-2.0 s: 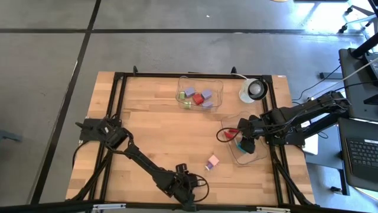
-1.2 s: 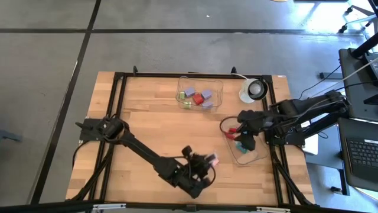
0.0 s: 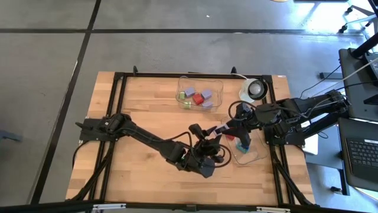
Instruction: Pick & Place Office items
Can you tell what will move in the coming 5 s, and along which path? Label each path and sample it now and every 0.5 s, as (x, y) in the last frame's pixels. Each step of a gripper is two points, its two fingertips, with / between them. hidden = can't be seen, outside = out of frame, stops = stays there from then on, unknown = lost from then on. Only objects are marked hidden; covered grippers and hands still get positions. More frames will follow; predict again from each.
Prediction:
white rectangular eraser with dark label: (220, 130) (221, 129) (226, 126) (247, 127) (245, 135) stops
robot's left gripper: (216, 127)/(221, 132) (216, 126)/(221, 132) (220, 126)/(227, 135) (222, 134)/(230, 145) (215, 156)/(220, 167) (208, 163)/(213, 173) (206, 163)/(211, 172) (208, 164)/(211, 169) (211, 132)/(215, 136) (198, 91)/(201, 94) (190, 92)/(194, 94)
robot's right gripper: (222, 133)/(223, 127) (222, 129)/(223, 127) (225, 128)/(226, 126) (248, 127)/(248, 124) (246, 138)/(247, 136) (245, 140)/(246, 135) (244, 142)/(247, 134) (245, 142)/(247, 134) (243, 139)/(243, 130) (240, 110)/(243, 101) (241, 101)/(246, 93)

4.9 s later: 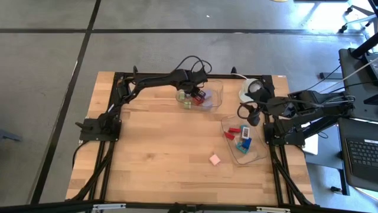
pink block: (214, 160) (214, 160) (214, 160) (214, 160) hidden (214, 160) (215, 159) (215, 159) (220, 142) (212, 124) (194, 108)
robot's left gripper: (190, 89)/(194, 92) (190, 92)/(195, 96) (200, 89)/(205, 94) (216, 129)/(215, 138) (223, 153)/(220, 162) (219, 157)/(214, 165) (218, 157)/(212, 163) (216, 157)/(212, 163) (222, 139)/(221, 147) (213, 121)/(216, 130) (192, 110)/(195, 120)
robot's right gripper: (240, 104)/(245, 95) (242, 98)/(247, 90) (240, 104)/(244, 96) (242, 109)/(246, 101) (242, 116)/(244, 107) (241, 116)/(244, 107) (240, 116)/(242, 108) (239, 117)/(242, 108) (240, 117)/(242, 108) (240, 117)/(242, 108) (239, 112)/(243, 104)

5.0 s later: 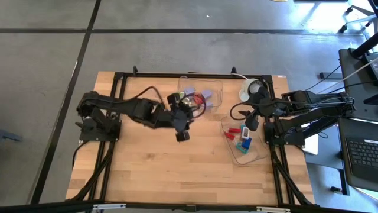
pink block: (194, 108) (193, 100) (193, 90) (192, 89) (193, 91) stops
robot's left gripper: (192, 110)/(195, 120) (190, 97)/(191, 105) (189, 86)/(193, 91) (189, 89)/(194, 94) (189, 88)/(195, 95) (191, 81)/(196, 88) (178, 81)/(183, 90) (148, 88)/(155, 96) (149, 101)/(154, 109) (156, 113)/(158, 120) (154, 111)/(156, 117)
robot's right gripper: (239, 112)/(243, 104) (237, 109)/(241, 102) (237, 107)/(242, 100) (237, 105)/(242, 98) (237, 105)/(242, 98) (237, 106)/(242, 98) (238, 111)/(243, 103) (233, 123)/(235, 116) (228, 129)/(228, 124) stops

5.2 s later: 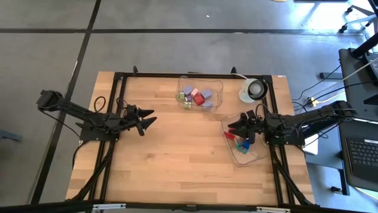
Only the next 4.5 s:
robot's left gripper: (155, 111)/(157, 118) (155, 112)/(157, 118) (155, 112)/(157, 118) (155, 112)/(157, 118) (155, 112)/(157, 118) (155, 112)/(157, 118) (155, 112)/(157, 118) (154, 111)/(157, 118) (149, 105)/(152, 111) unknown
robot's right gripper: (229, 131)/(228, 126) (229, 131)/(228, 126) (232, 130)/(230, 125) (245, 122)/(240, 117) (254, 116)/(248, 111) stops

